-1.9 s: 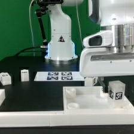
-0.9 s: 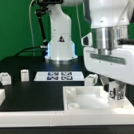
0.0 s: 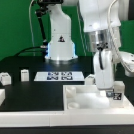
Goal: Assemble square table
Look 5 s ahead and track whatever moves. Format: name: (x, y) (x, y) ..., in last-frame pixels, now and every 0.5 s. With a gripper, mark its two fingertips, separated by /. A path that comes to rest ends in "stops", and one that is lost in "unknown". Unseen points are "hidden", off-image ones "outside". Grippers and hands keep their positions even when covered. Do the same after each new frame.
white tagged table leg: (117, 96) (116, 95) (116, 95) (116, 95) (112, 95) (109, 95) stops
white square tabletop: (92, 100) (92, 100) (92, 100) (92, 100) (90, 99) (88, 98) stops
gripper: (111, 91)/(111, 95) (113, 88)/(126, 95) (107, 89)/(131, 94) (109, 91)/(128, 93) (109, 91)/(120, 94) (106, 91)/(116, 94) (101, 89)/(122, 95) (105, 74)/(128, 78) (104, 72)/(125, 76) (89, 70)/(110, 72) (85, 71)/(104, 73)

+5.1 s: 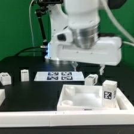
white tagged table leg: (91, 81) (91, 81) (91, 81) (91, 81) (91, 80) (89, 76) (88, 72) (87, 62) (86, 59) (82, 51) (87, 57)
gripper: (81, 71)/(100, 73) (72, 72)/(89, 75) (79, 74)/(94, 78) (81, 77)/(96, 81) (83, 78)/(97, 83) (86, 80)/(93, 81) (86, 80)/(93, 81) (83, 61)/(91, 62) (83, 61)/(91, 61) (78, 51)/(87, 51) (82, 56)/(92, 55)

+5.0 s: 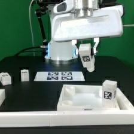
white tagged table leg: (87, 57) (90, 58) (78, 69) (66, 73) (66, 81) (66, 88) (67, 91) (66, 92) (65, 92) stops
gripper: (82, 56)/(92, 55) (88, 54)/(99, 52) (68, 65)/(79, 65) (61, 69)/(72, 69) (63, 82)/(74, 83) (61, 83)/(72, 84) (62, 88)/(72, 89) (62, 88)/(72, 89) (55, 88)/(79, 91) (55, 89)/(79, 91) (54, 80)/(79, 81)

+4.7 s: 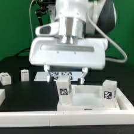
white tagged table leg: (109, 95) (109, 95) (109, 95) (109, 95) (111, 95) (116, 95) stops
white square tabletop: (88, 99) (88, 99) (88, 99) (88, 99) (89, 99) (92, 100) stops
white tagged table leg: (65, 92) (65, 92) (65, 92) (65, 92) (67, 92) (73, 93) (73, 94) (73, 94) (74, 94) (75, 94) (73, 94)
gripper: (52, 82)/(77, 84) (53, 80)/(77, 80) (50, 85)/(75, 85) (56, 87)/(68, 88) (61, 87)/(69, 89) (70, 87)/(73, 90) (76, 87)/(75, 90) (72, 86)/(86, 93) (67, 89)/(89, 93) (71, 90)/(80, 92) (72, 90)/(76, 94)

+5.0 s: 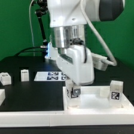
gripper: (72, 90)/(76, 94) (73, 91)/(75, 94) (67, 90)/(85, 95) (63, 91)/(88, 92) (70, 91)/(81, 92) (72, 90)/(76, 94) (73, 91)/(74, 95) (67, 90)/(85, 95) (62, 91)/(87, 92) (69, 91)/(80, 93) (73, 90)/(77, 93)

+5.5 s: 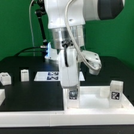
gripper: (75, 90)/(74, 94) (73, 89)/(85, 96) (63, 91)/(85, 94) (68, 91)/(80, 94) (71, 91)/(76, 95) (76, 91)/(73, 96) (78, 91)/(72, 97) (75, 89)/(82, 98) (67, 90)/(88, 95) (69, 91)/(77, 94) (70, 91)/(72, 95)

